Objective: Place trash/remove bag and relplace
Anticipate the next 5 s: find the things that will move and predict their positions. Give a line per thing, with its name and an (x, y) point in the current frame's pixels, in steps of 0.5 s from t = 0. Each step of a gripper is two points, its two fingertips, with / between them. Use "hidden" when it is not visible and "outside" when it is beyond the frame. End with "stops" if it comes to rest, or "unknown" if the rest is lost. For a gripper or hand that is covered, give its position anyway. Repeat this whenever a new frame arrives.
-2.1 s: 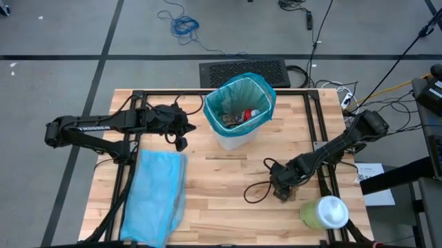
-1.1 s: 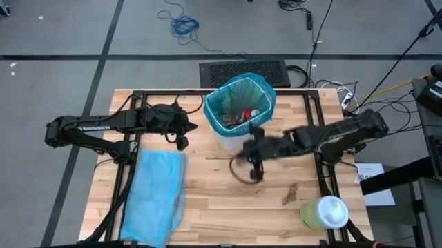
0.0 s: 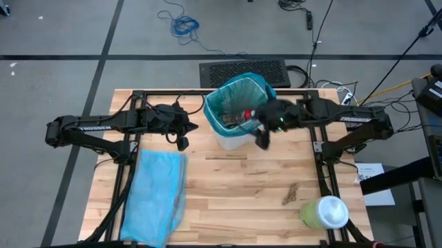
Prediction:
crumpled brown scrap: (290, 194) (290, 194) (290, 194) (290, 198) (289, 201) hidden hidden hidden hidden (235, 118) (234, 118)
robot's left gripper: (197, 127)/(197, 127) (197, 127)/(197, 127) (197, 127)/(197, 127) (197, 127)/(197, 127) (195, 128)/(195, 129) (195, 129)/(195, 129) (194, 124)/(194, 125) (198, 122)/(198, 122) (200, 127)/(200, 127) (200, 125)/(201, 128) (209, 129)/(209, 134)
robot's right gripper: (247, 132)/(251, 121) (282, 176)/(289, 166) (292, 188)/(300, 180) (291, 192)/(291, 192) (291, 199)/(292, 191) (293, 203)/(292, 191) (287, 199)/(287, 198) (259, 172)/(259, 171) (243, 110)/(243, 110) (240, 94)/(245, 85) (239, 98)/(245, 83)

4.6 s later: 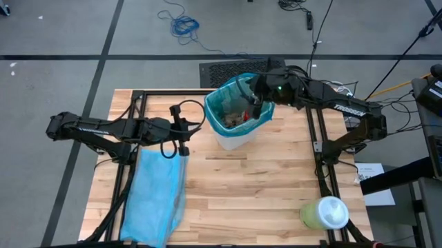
blue drawstring trash bag: (240, 104) (239, 104) (239, 104) (239, 103) (239, 102) (237, 102) (230, 97) stops
crumpled brown scrap: (235, 118) (234, 118) (234, 118) (234, 118) (234, 117) (233, 118) hidden (228, 106) (227, 108) stops
robot's left gripper: (200, 124)/(201, 128) (211, 128)/(210, 132) (216, 122)/(216, 126) (215, 123)/(215, 123) (212, 120)/(212, 120) (209, 115)/(209, 115) (199, 101)/(199, 101) (193, 101)/(193, 101) (181, 109)/(181, 109) (189, 116)/(189, 116) (189, 120)/(189, 127)
robot's right gripper: (240, 95)/(245, 83) (239, 98)/(245, 84) (239, 98)/(245, 83) (242, 96)/(248, 82) (252, 74)/(259, 68) (247, 75)/(247, 75) (239, 73)/(239, 73) (244, 57)/(244, 57) (251, 71)/(251, 71) (253, 63)/(253, 63) (254, 60)/(254, 60)

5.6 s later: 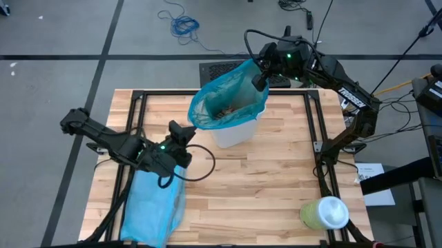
blue drawstring trash bag: (229, 97) (229, 98) (228, 99) (227, 99) (227, 99) (227, 98) (224, 99) (222, 103) (222, 106) stops
robot's left gripper: (196, 128)/(195, 132) (194, 124)/(194, 128) (194, 121)/(194, 121) (197, 133)/(197, 134) (199, 125)/(199, 127) (197, 118)/(196, 121) (190, 97)/(192, 100) (206, 88)/(207, 91) (224, 79)/(226, 85) (229, 76)/(231, 86) (232, 78)/(232, 78)
robot's right gripper: (253, 60)/(253, 60) (252, 61)/(252, 61) (251, 58)/(252, 56) (248, 56)/(254, 48) (248, 57)/(254, 49) (248, 58)/(254, 50) (243, 58)/(243, 58) (232, 69)/(232, 69) (229, 75)/(229, 75) (229, 77)/(229, 77) (226, 78)/(226, 78)

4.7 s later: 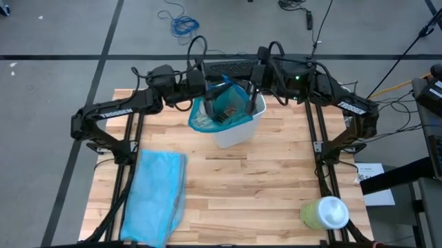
robot's left gripper: (231, 75)/(233, 84) (232, 79)/(232, 79) (224, 79)/(224, 80) (223, 89)/(223, 89) (223, 92)/(223, 92) (212, 88)/(212, 88) (202, 85)/(202, 85) (203, 87)/(203, 87) (205, 88)/(205, 88) (208, 89)/(208, 90) (207, 86)/(208, 92)
robot's right gripper: (227, 77)/(227, 77) (230, 73)/(230, 72) (243, 73)/(245, 63) (230, 93)/(227, 83) (216, 110)/(213, 105) (216, 97)/(216, 97) (223, 86)/(223, 86) (226, 90)/(226, 90) (232, 82)/(232, 82) (237, 80)/(238, 74) (238, 82)/(239, 72)

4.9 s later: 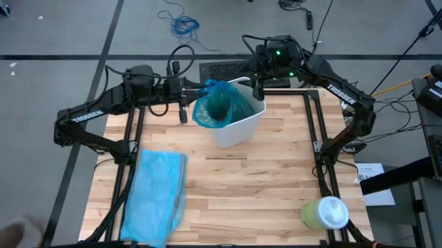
blue drawstring trash bag: (221, 105) (221, 104) (221, 104) (220, 103) (220, 103) (221, 103) (221, 102) (224, 97) (227, 93) stops
robot's left gripper: (207, 87)/(208, 92) (199, 78)/(201, 84) (193, 91)/(193, 98) (186, 125)/(184, 131) (180, 127)/(180, 129) (175, 125)/(175, 125) (175, 124)/(175, 124) (176, 115)/(176, 115) (197, 117)/(197, 117) (208, 103)/(211, 109) (211, 97)/(217, 106)
robot's right gripper: (238, 81)/(240, 71) (236, 86)/(237, 74) (238, 87)/(238, 75) (235, 115)/(233, 102) (211, 130)/(211, 117) (198, 130)/(198, 124) (200, 120)/(200, 120) (198, 109)/(198, 109) (208, 94)/(208, 94) stops

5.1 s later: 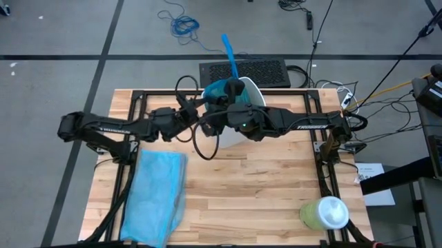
blue drawstring trash bag: (228, 93) (229, 94) (227, 96) (227, 98) (227, 99) (227, 99) (230, 101) (235, 103) (238, 105) stops
white plastic bin: (234, 114) (234, 114) (235, 112) (236, 112) (236, 112) (236, 112) (236, 112) (238, 113) (241, 116) (245, 120) (243, 120)
robot's left gripper: (213, 97)/(218, 105) (216, 100)/(216, 100) (215, 101)/(215, 101) (218, 104)/(218, 104) (220, 106)/(223, 111) (216, 99)/(222, 106) (225, 97)/(230, 105) (234, 106)/(234, 106) (235, 109)/(235, 109) (237, 113)/(237, 114) (234, 109)/(236, 115)
robot's right gripper: (207, 96)/(207, 96) (210, 91)/(210, 91) (217, 81)/(217, 81) (214, 77)/(214, 77) (216, 75)/(216, 75) (216, 76)/(216, 76) (210, 80)/(210, 80) (214, 73)/(214, 73) (226, 58)/(226, 58) stops

